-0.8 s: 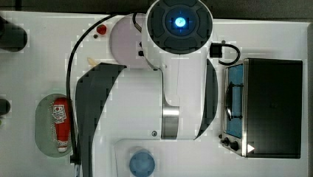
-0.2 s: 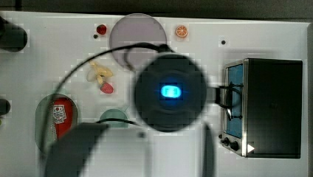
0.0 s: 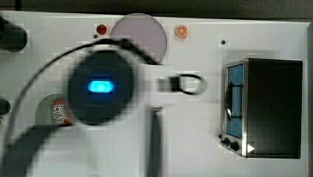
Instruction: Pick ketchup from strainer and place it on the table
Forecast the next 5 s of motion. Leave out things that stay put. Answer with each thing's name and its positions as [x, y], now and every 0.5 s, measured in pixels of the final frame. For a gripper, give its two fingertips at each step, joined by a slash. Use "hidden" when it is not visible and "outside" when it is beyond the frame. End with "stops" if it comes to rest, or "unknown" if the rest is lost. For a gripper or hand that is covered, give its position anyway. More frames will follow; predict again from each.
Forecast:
red ketchup bottle: [62, 123] [62, 123] [62, 123] [62, 123] [65, 123] [63, 123] [57, 125] [40, 123] [62, 109] [124, 87] hidden
gripper: [147, 102]/[119, 82] [63, 114]/[33, 108] [36, 121]/[6, 123] [59, 113]/[35, 114] [74, 113]/[52, 112] [67, 111]/[51, 110] [63, 119]/[47, 116] [43, 111]/[24, 107] [66, 98]/[45, 95] [142, 74]/[125, 67] [193, 82]/[179, 73]

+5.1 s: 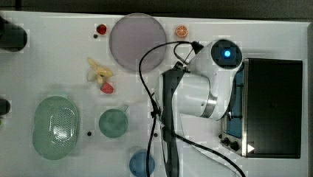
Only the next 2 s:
gripper: [193, 86]/[180, 77] [174, 100]/[160, 93] [170, 103]/[152, 93] [185, 87]/[163, 74] [195, 69]/[170, 46]

